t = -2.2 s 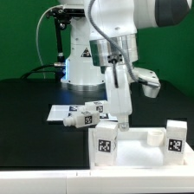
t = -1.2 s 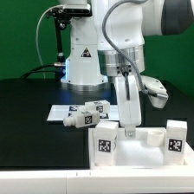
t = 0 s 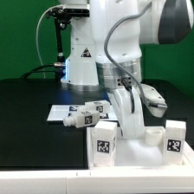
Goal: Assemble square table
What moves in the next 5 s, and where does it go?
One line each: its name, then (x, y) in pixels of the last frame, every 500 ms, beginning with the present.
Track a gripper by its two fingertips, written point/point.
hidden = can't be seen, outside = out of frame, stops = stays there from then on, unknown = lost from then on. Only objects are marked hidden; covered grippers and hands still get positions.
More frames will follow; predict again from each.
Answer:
white square tabletop with two legs: (135, 151) (124, 146) (117, 144) (116, 144) (124, 143) (114, 142) (108, 141) (111, 141) (114, 145) (126, 144) (132, 146)
gripper: (126, 134)/(127, 136) (101, 130)/(103, 132) (85, 131)/(88, 132) (80, 135)/(82, 135) (81, 141)/(84, 141) (78, 144)/(81, 143) (75, 150)/(77, 149) (100, 156)/(101, 154) (99, 157)/(100, 155) (123, 158)/(123, 156) (129, 161)/(129, 159)

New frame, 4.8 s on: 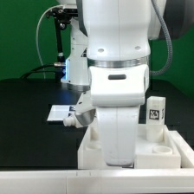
white square tabletop with two legs: (128, 145) (138, 148) (135, 150) stops
gripper: (122, 159)/(122, 157) (135, 165)/(135, 163) (136, 170)/(135, 165) (136, 153)/(136, 137) (136, 136)/(141, 124) (113, 90)/(110, 85) (107, 90)/(106, 85) (70, 79)/(72, 74) (72, 88)/(73, 82) (75, 102)/(77, 94) (72, 110)/(70, 101)

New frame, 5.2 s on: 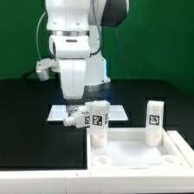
white table leg: (82, 119) (82, 119) (79, 119) (73, 119) (67, 119) (54, 119) (41, 120) (34, 120) (26, 122) (27, 121) (31, 120)
gripper: (70, 111)/(67, 102) (77, 116)/(75, 106) (79, 126)/(78, 114) (78, 125)/(78, 116) (59, 123)/(58, 118) (34, 117)/(39, 113) (26, 120)/(36, 117) (25, 121)/(37, 118) (21, 121)/(34, 121) (16, 119)/(43, 116) (22, 115)/(50, 110)

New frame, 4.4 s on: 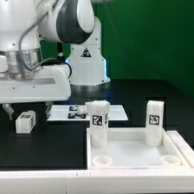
white table leg: (26, 122) (30, 120) (35, 118) (35, 118) (35, 118) (37, 118) (38, 98) (42, 89) (47, 87) (52, 85) (107, 89)
gripper: (16, 120)/(42, 118) (20, 115)/(48, 110) (31, 111)/(56, 108) (26, 111)/(52, 108) (25, 120)/(50, 116) (29, 122)/(46, 119) (30, 107)/(42, 103) (32, 100)/(46, 96) (51, 82)/(67, 76) (45, 83)/(62, 79) (95, 84)/(114, 81)

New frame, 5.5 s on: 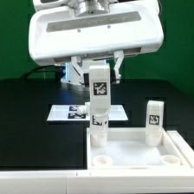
white table leg: (100, 92) (150, 102) (166, 111) (172, 119) (176, 127) (172, 129) (173, 131) (174, 132) (174, 132) (173, 133) (172, 138)
gripper: (91, 86)/(110, 84) (153, 97)/(171, 95) (151, 104)/(170, 102) (163, 113)/(181, 111) (169, 123)/(186, 121) (163, 125)/(180, 123) (165, 128)/(182, 126) (166, 128)/(183, 126) (166, 127)/(184, 126) (165, 128)/(182, 127) (164, 136)/(181, 135)

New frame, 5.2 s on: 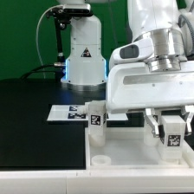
white square tabletop with two legs: (133, 150) (133, 150) (133, 150) (133, 150) (133, 150) (135, 151) (136, 151) stops
white table leg: (172, 140) (172, 140) (172, 140) (171, 140) (171, 140) (173, 140) (175, 140) stops
gripper: (164, 136)/(181, 135) (158, 138)/(192, 134) (162, 135)/outside (155, 136)/(187, 130) (162, 134)/(181, 133) (171, 132)/(184, 136) (163, 132)/(191, 138) (153, 134)/outside (159, 136)/(192, 130) (167, 133)/(185, 132) (172, 131)/(187, 136)

